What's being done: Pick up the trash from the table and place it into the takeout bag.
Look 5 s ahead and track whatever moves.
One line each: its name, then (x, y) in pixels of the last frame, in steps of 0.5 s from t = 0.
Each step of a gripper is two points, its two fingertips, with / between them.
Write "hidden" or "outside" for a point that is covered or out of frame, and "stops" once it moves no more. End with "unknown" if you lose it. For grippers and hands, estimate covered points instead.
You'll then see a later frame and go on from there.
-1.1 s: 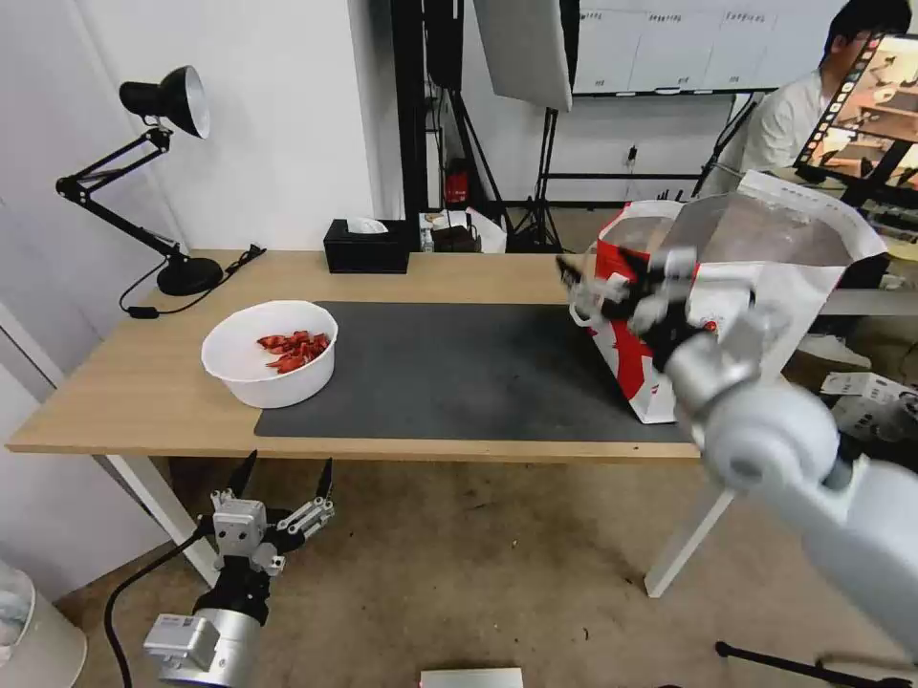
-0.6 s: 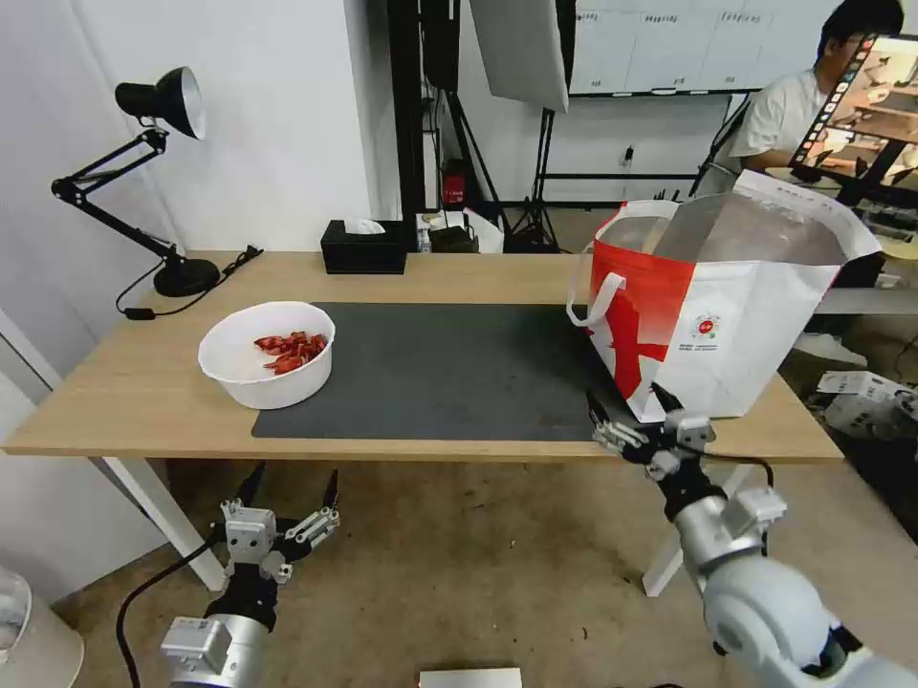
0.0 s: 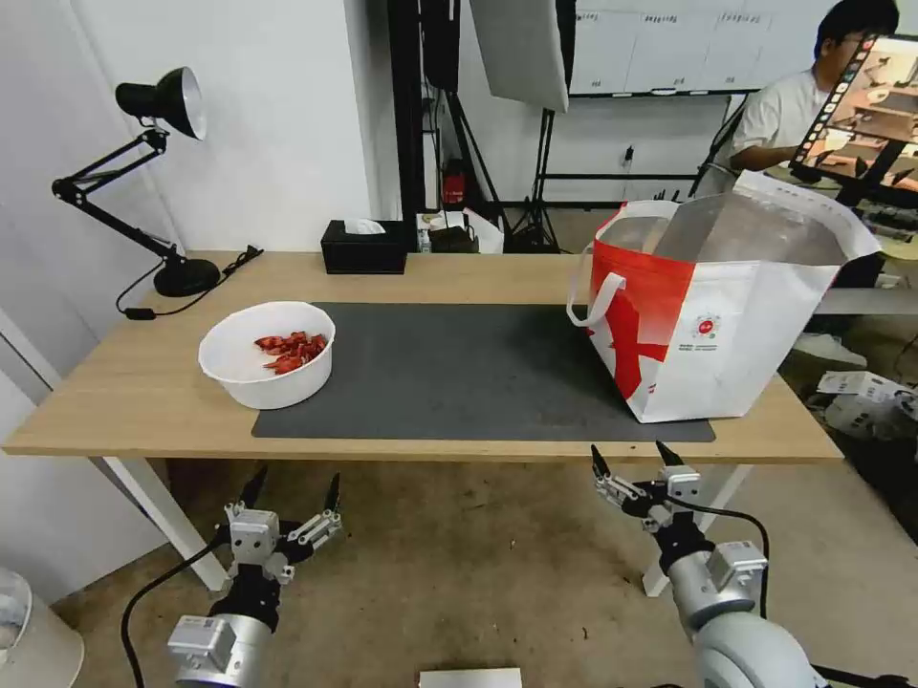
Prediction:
white plastic bowl with red crayfish shells: (268, 354) (268, 354) (268, 354) (268, 354) (268, 354) (268, 354) (268, 354) (274, 360) (304, 298) (462, 231) (608, 162)
robot's left gripper: (263, 470)/(338, 477) (264, 471)/(338, 477) (245, 453)/(320, 457) (162, 352)/(235, 344) (167, 356)/(227, 335) (177, 377)/(231, 352) (202, 382)/(234, 364) (219, 370)/(222, 368) (247, 293)/(247, 293) (394, 204)/(395, 204) (529, 130)/(530, 130)

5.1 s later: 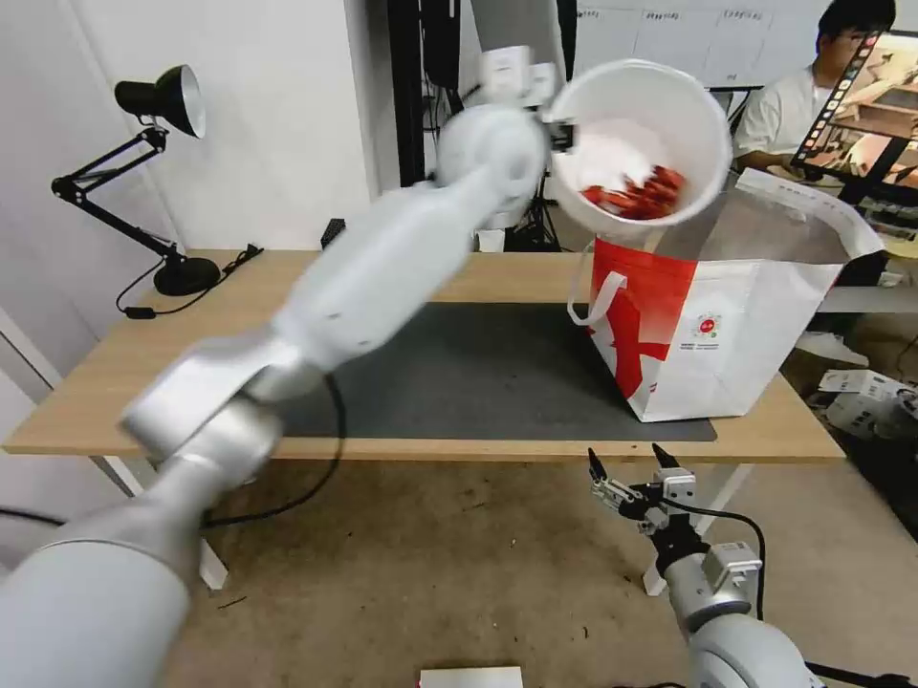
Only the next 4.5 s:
white plastic bowl with red crayfish shells: (637, 148) (668, 188) (666, 228) (664, 269) (665, 290) stops
robot's left gripper: (556, 128)/(556, 128) (604, 157)/(604, 157) (647, 176)/(647, 176) (666, 187)/(695, 197) (629, 164)/(699, 182) (524, 144)/(594, 156) (319, 227)/(388, 237) (210, 420)/(289, 416) (226, 459)/(299, 452) (228, 457)/(301, 449)

